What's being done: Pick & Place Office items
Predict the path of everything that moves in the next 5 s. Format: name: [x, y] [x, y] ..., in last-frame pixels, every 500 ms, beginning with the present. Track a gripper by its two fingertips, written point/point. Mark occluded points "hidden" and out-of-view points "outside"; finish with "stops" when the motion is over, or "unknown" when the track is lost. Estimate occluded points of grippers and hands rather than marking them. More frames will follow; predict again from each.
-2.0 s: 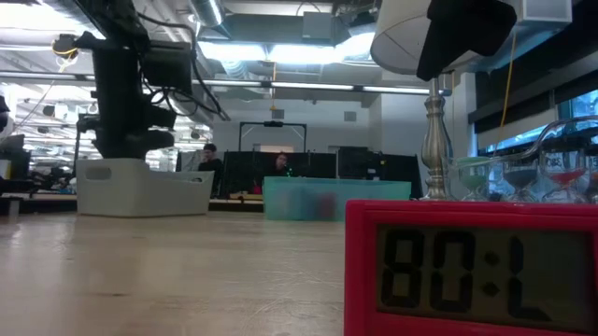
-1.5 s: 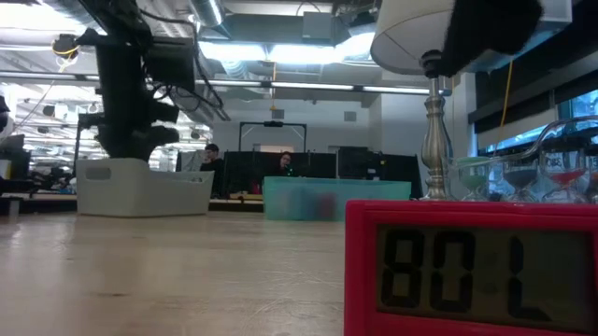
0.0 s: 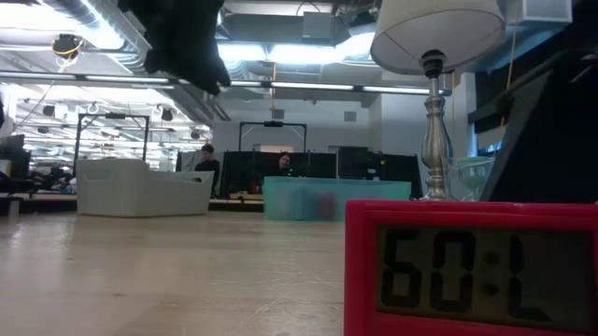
red digital timer: [486, 276] [486, 276] hidden hidden hidden hidden hidden hidden hidden [198, 147] [181, 159]
robot's left gripper: [217, 93]/[225, 86] [229, 54]/[235, 40] outside outside outside outside outside outside [273, 31]/[276, 29] [200, 134]/[203, 136] [180, 153]/[183, 154]
robot's right gripper: outside/[474, 246] [593, 289]/[502, 257] [438, 102]/[431, 114] outside outside outside outside outside outside outside outside

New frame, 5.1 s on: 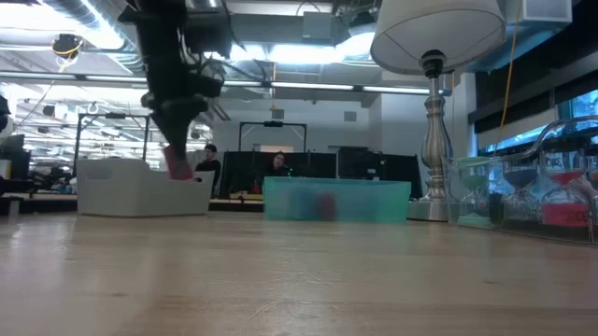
robot's left gripper: [177, 154]/[179, 155] [166, 161]/[168, 162] [144, 181]/[146, 183] [153, 164]/[157, 167] [162, 114]/[166, 115] [127, 31]/[132, 23] [153, 41]/[153, 30] [175, 69]/[174, 60] [175, 95]/[175, 88] [174, 102]/[174, 95] [174, 101]/[174, 95]
robot's right gripper: outside outside outside outside outside outside outside outside/[380, 25] [427, 8]/[406, 53] [476, 11]/[444, 58] [495, 39]/[463, 77]

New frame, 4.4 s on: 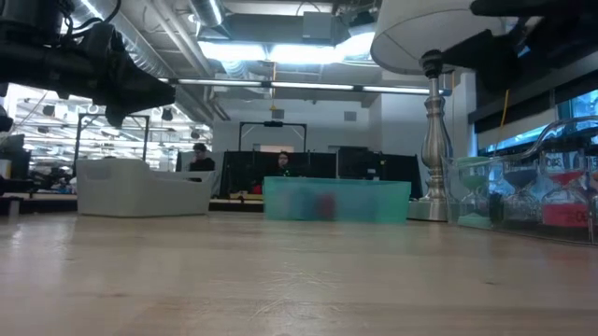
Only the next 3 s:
robot's left gripper: [174, 101]/[175, 94] [174, 102]/[174, 95] [174, 103]/[175, 98] [167, 120]/[171, 116] stops
robot's right gripper: [468, 12]/[438, 60] [493, 38]/[461, 76] [493, 53]/[464, 86] [471, 68]/[458, 95] [454, 88]/[460, 109] stops

